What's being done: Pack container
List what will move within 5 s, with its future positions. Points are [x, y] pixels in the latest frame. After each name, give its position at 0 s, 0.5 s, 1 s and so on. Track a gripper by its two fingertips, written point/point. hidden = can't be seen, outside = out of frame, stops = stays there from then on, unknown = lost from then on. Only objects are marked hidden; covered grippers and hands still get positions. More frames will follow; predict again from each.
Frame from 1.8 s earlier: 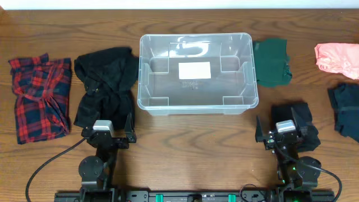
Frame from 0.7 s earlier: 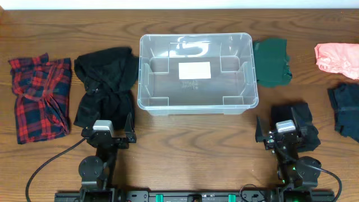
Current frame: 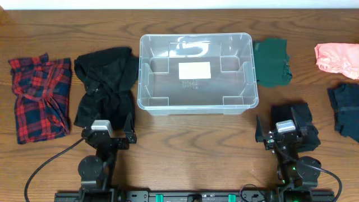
large black garment: [105, 88] [105, 88] [105, 88] [105, 88] [106, 87] [105, 87] [92, 80] [85, 44] [154, 35] [211, 56] [212, 69]
robot's left gripper: [99, 114]/[128, 114] [90, 106]/[120, 101] [101, 103]/[128, 99] [103, 97]/[129, 96] [107, 98]/[131, 97] [114, 97]/[115, 97] [86, 86]/[88, 86] [84, 67]/[87, 67] [145, 43]/[147, 45] [195, 65]/[195, 66] [191, 55]/[202, 81]

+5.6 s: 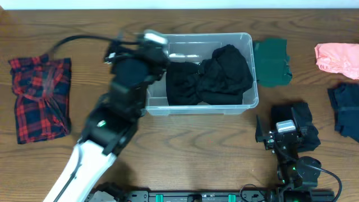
large black garment: [209, 77] [209, 77] [209, 77] [208, 77] [202, 77] [199, 76] stops
robot's left gripper: [119, 34]/[155, 46] [172, 48]/[196, 65] [191, 47]/[212, 63] [206, 73]/[222, 90] [194, 71]/[209, 89] [191, 67]/[206, 87] [173, 40]/[199, 61] [55, 67]/[90, 66] [49, 86]/[80, 84] [50, 91]/[78, 88] [48, 98]/[75, 95]

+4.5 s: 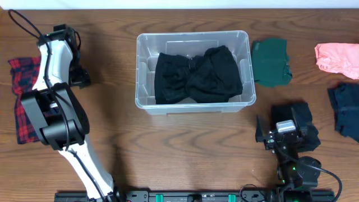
red plaid garment: [41, 98] [40, 99] [39, 99] [39, 101] [55, 74] [95, 31] [197, 58] [196, 62] [200, 73] [201, 80] [198, 81]
robot's left gripper: [50, 91]/[78, 88] [48, 98]/[75, 95] [44, 96]/[65, 94] [53, 97]/[59, 96] [57, 78]/[61, 78] [99, 33]/[103, 34] [182, 52]/[184, 55] [189, 52]/[191, 54] [187, 58]/[202, 76] [210, 61]/[211, 62] [219, 83]/[219, 83]

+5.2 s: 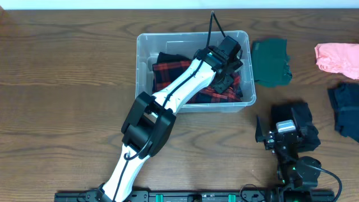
robot's left gripper: [220, 83]/[220, 83] [210, 68]/[227, 86] [138, 39]/[172, 60] [68, 83]/[117, 104] [13, 93]/[73, 101] [36, 86]/[77, 76] [28, 90]/[58, 74] [49, 85]/[76, 75] stops
robot's right gripper: [258, 115]/[290, 108] [258, 115]/[290, 108] [258, 115]/[290, 108] [258, 115]/[290, 108] [258, 115]/[290, 108] [258, 115]/[290, 108] [258, 115]/[290, 108] [258, 115]/[290, 108] [258, 115]/[290, 108] [258, 114]/[291, 107] [270, 94]/[306, 89]

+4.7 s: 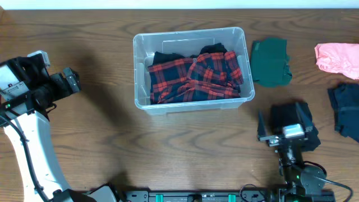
green folded garment: [271, 62] [271, 62] [271, 62] [271, 62] [270, 63] [266, 63] [242, 43] [204, 31] [165, 48] [162, 61] [162, 61]
robot's right gripper: [260, 110]/[295, 103] [279, 53]/[315, 48] [279, 31]/[305, 32] [274, 51]/[291, 57] [270, 59]/[285, 66] [277, 63]/[277, 63] [298, 19]/[298, 19] [197, 26]/[197, 26] [162, 49]/[164, 49] [161, 58]/[182, 52] [170, 45]/[170, 45]

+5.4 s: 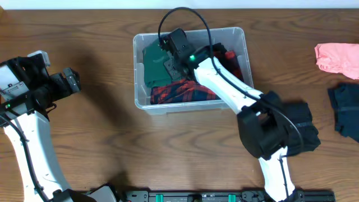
green folded garment: [162, 63] [162, 63] [183, 53] [194, 56] [187, 55] [169, 55] [157, 56] [155, 61] [158, 67] stops
robot's right gripper: [175, 63]/[175, 63] [174, 63]/[178, 61] [217, 6]/outside [211, 35]/[236, 29] [189, 59]/[209, 55] [185, 50]/[186, 50] [155, 52]/[155, 52] [156, 59]/[166, 56] [162, 65]/[183, 54] [169, 53]/[169, 53] [167, 63]/[167, 63]

